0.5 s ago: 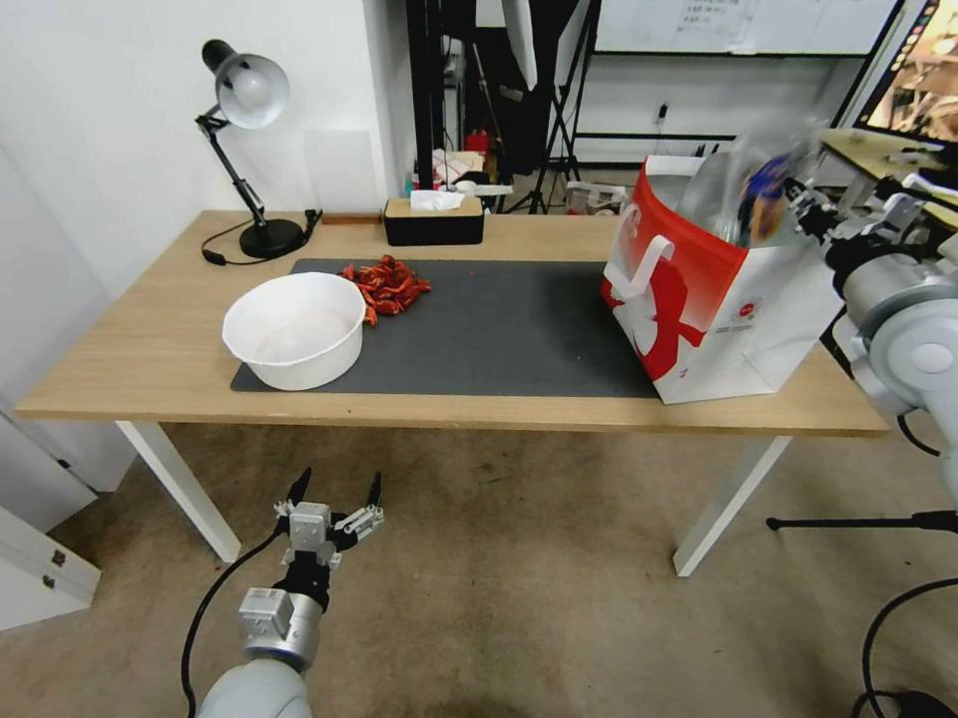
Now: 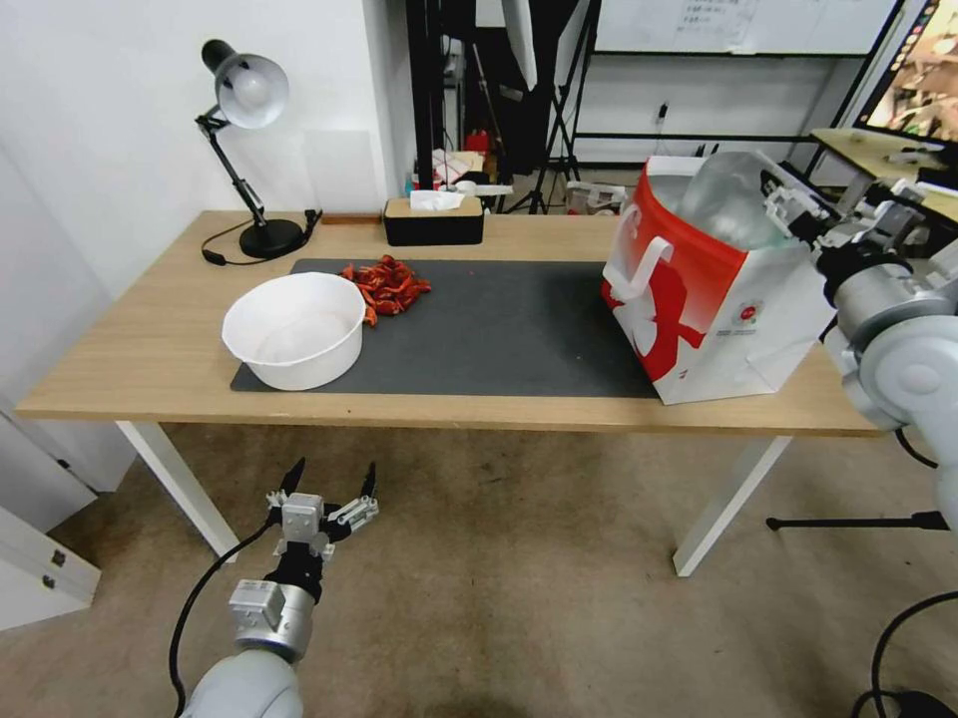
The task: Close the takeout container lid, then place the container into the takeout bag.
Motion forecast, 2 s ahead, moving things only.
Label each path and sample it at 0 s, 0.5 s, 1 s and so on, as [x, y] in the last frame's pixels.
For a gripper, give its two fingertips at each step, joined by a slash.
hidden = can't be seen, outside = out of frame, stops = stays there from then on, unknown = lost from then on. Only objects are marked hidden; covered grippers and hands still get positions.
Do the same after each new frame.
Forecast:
robot's right gripper: [818, 193]/[771, 168] [777, 214]/[706, 213] [768, 369]/[693, 371] [745, 483]/[672, 476] [735, 492]/[664, 485]

